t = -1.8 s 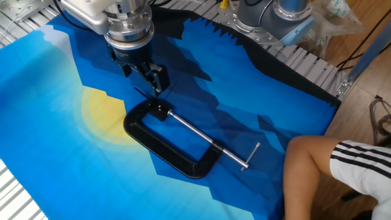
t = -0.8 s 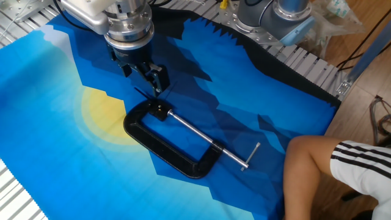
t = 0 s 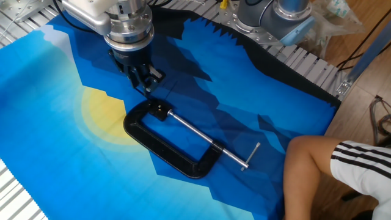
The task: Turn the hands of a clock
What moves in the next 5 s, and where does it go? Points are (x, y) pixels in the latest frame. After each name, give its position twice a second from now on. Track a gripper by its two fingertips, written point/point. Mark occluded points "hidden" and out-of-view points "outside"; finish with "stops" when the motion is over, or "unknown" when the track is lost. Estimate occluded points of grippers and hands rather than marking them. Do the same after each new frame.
gripper: (143, 86)/(142, 85) (142, 87)/(142, 86) (142, 87)/(141, 86) (142, 86)/(142, 86) (142, 86)/(142, 85) (143, 83)/(143, 83) (143, 81)/(143, 81) (133, 101)/(133, 100) (129, 110)/(129, 110) stops

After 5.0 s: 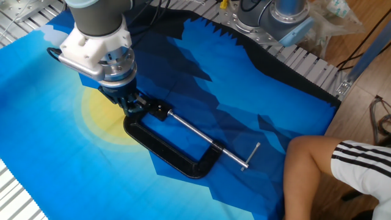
gripper: (130, 110)/(129, 110) (128, 105)/(127, 105) (127, 101)/(127, 101) (126, 97)/(126, 97) (127, 105)/(127, 105) (131, 103)/(130, 103) (133, 100)/(133, 100) (131, 99)/(131, 99) (133, 93)/(133, 92) (135, 90)/(134, 89) (135, 93)/(134, 93)

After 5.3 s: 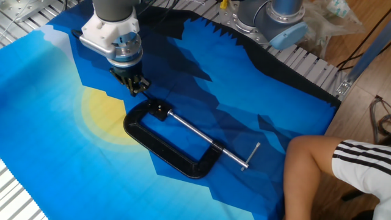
black clock hand: (148, 96) (151, 95) (154, 94) (160, 93) (163, 93) (167, 93) (170, 94) (172, 96) stops
gripper: (135, 93)/(135, 93) (140, 92)/(140, 92) (147, 87)/(147, 87) (155, 88)/(155, 88) (161, 88)/(161, 87) (167, 88)/(167, 88) (172, 89)/(172, 89) (174, 91)/(174, 91) (170, 88)/(170, 87) (163, 77)/(162, 77) (156, 69)/(155, 69)

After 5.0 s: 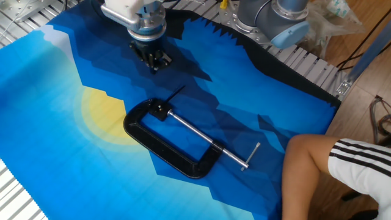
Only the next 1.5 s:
gripper: (155, 70)/(155, 70) (148, 74)/(148, 74) (154, 54)/(153, 54) (152, 47)/(152, 47)

